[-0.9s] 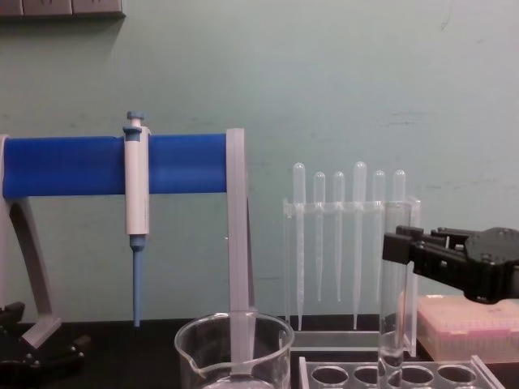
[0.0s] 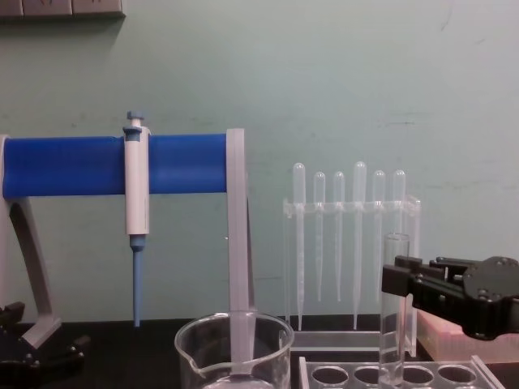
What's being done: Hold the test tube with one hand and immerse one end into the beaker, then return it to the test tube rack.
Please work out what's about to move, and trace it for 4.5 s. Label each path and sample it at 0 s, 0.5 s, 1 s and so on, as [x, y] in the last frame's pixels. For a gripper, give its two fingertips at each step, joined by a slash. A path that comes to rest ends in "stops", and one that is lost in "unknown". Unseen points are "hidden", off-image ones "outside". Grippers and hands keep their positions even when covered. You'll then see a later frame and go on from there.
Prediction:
glass test tube: [393, 328] [392, 337] [389, 341] [369, 343] [357, 345] stops
robot's right gripper: [389, 280]/[398, 272] [388, 289]/[397, 280] [383, 290]/[398, 275] [381, 235]/[414, 212] [411, 184]/[462, 173] [475, 231]/outside [503, 282]/outside [491, 301]/outside [493, 298]/outside [493, 297]/outside

